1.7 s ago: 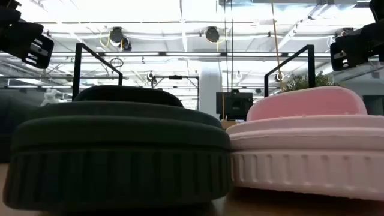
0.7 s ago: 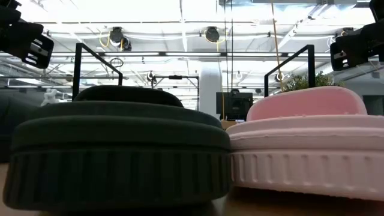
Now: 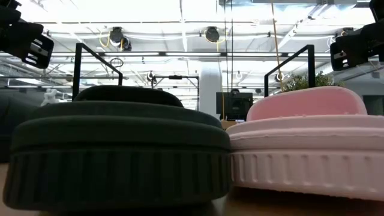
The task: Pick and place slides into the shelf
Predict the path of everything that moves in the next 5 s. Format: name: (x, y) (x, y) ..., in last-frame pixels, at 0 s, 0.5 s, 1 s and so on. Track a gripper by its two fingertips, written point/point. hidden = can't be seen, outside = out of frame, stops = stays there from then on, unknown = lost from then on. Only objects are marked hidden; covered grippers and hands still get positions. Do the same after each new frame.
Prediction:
robot's left gripper: (34, 22)/(11, 9) (39, 15)/(18, 0) outside outside outside outside outside outside outside outside outside
robot's right gripper: (366, 40)/(341, 49) outside/(338, 17) outside outside outside outside outside outside outside outside outside

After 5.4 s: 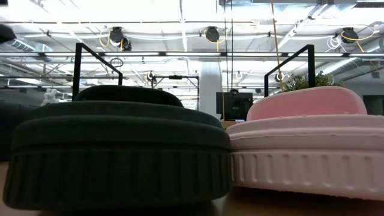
black slide sandal: (16, 126) (16, 124) (17, 124) (17, 124) (17, 124) (18, 123) (19, 121) (71, 35) (134, 16) (158, 32) (156, 57)
robot's left gripper: outside outside outside outside outside (10, 118)/outside outside (46, 1)/(46, 1) outside (164, 35)/(164, 35) (158, 50)/(158, 50)

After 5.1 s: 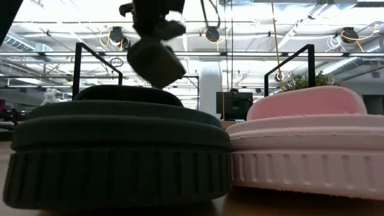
black slide sandal: (156, 62) (145, 75) (133, 88) (129, 92) (124, 95) (121, 98) hidden hidden hidden hidden hidden
robot's left gripper: (154, 57)/(154, 57) (138, 75)/(138, 75) (133, 79)/(133, 79) (126, 86)/(126, 86) (126, 86)/(126, 86) (123, 88)/(123, 88) (116, 93)/(116, 93) (119, 95)/(120, 99) (117, 94)/(121, 101) (118, 93)/(123, 100) (131, 77)/(136, 82)

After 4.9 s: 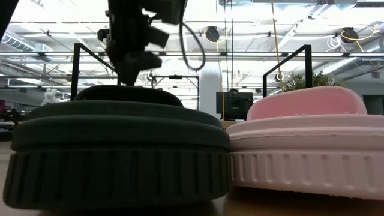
black slide sandal: (118, 150) (118, 150) (118, 150) (118, 150) (118, 150) (91, 140) (90, 142) (91, 139) (90, 140) stops
robot's left gripper: (125, 83)/(130, 88) (162, 1)/outside outside outside (135, 59)/(130, 51) (129, 84)/(127, 84) (119, 90)/(117, 93) (121, 112)/(119, 119) (124, 100)/(123, 103) (117, 109)/(116, 111) (130, 22)/(126, 13)

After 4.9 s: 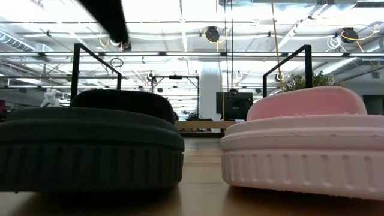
robot's left gripper: (128, 38)/(126, 31) (130, 15)/(125, 6) (132, 41)/(128, 34) (129, 50)/(114, 36) (123, 75)/(113, 83) (129, 84)/(124, 96) (127, 93)/(125, 110) (126, 95)/(125, 111) (128, 97)/(128, 113) (126, 99)/(122, 116) (128, 97)/(126, 113)

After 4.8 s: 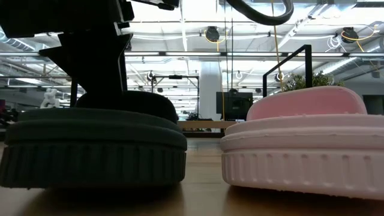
black slide sandal: (95, 142) (96, 139) (97, 137) (87, 69) (159, 37) (194, 37) (177, 70) (167, 81) (166, 93) (165, 101) (162, 104)
robot's left gripper: (125, 100)/(122, 116) (129, 95)/(128, 112) (117, 110)/(116, 129) (118, 102)/(118, 102) outside (189, 37)/(189, 37) (169, 66)/(169, 66) (162, 77)/(162, 77) (165, 90)/(165, 90) (164, 98)/(164, 98) (160, 103)/(160, 103)

